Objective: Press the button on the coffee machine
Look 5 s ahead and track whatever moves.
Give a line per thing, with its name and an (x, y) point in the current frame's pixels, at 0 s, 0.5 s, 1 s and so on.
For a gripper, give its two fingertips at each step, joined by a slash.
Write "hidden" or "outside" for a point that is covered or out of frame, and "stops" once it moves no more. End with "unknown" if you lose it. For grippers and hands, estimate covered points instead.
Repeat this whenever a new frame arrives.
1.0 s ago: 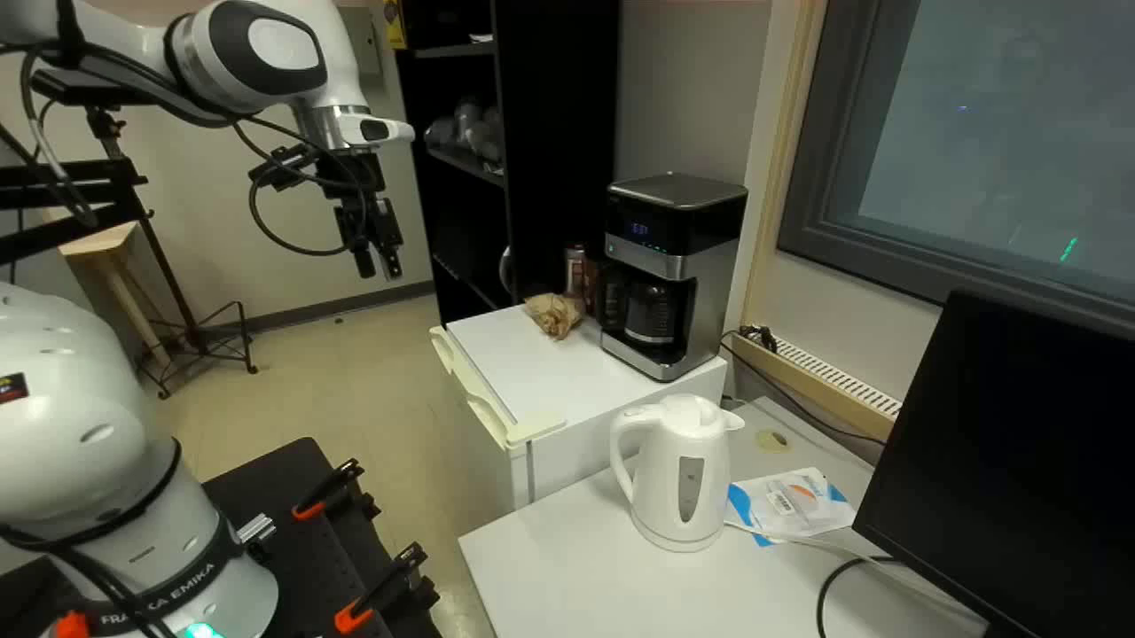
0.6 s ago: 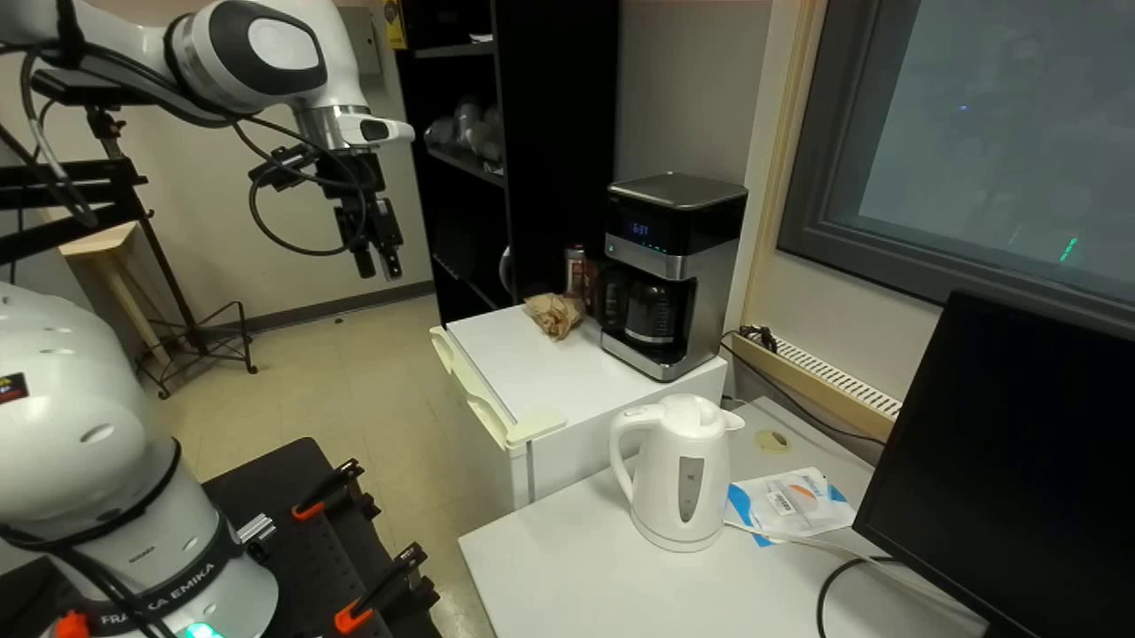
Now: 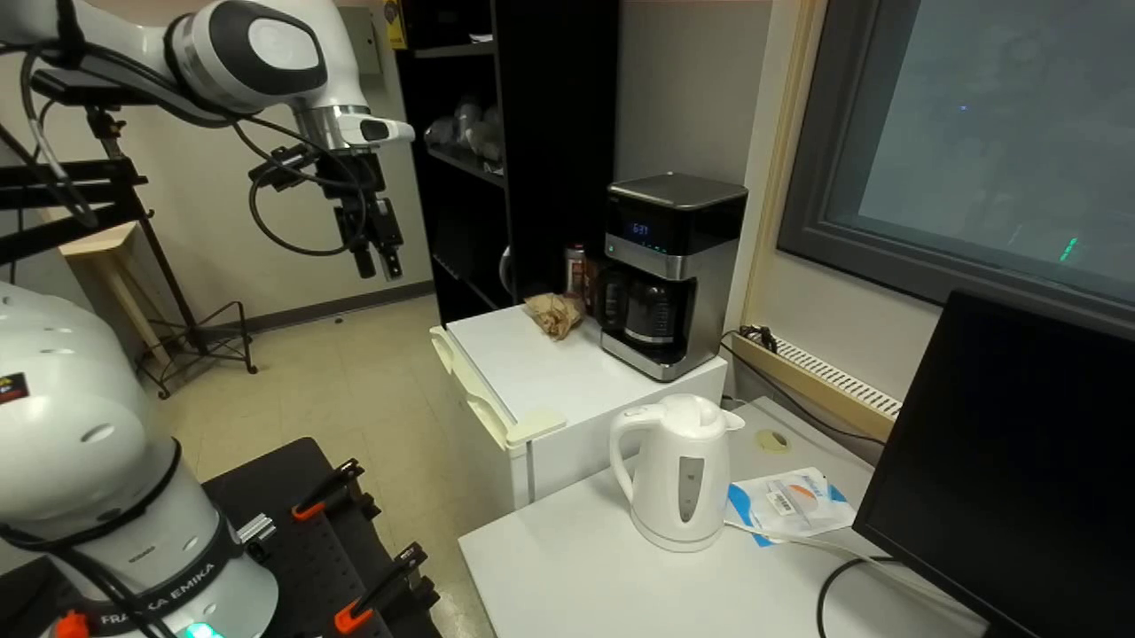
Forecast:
gripper: (399, 279)/(374, 277) (433, 269)/(405, 274) (494, 264)/(462, 277) (558, 269)/(532, 282) (597, 274)/(590, 278) (611, 265)/(611, 265) (634, 259)/(634, 259) (652, 260)/(651, 260) (658, 263)/(657, 263) (658, 265)/(658, 265) (628, 272)/(628, 272)

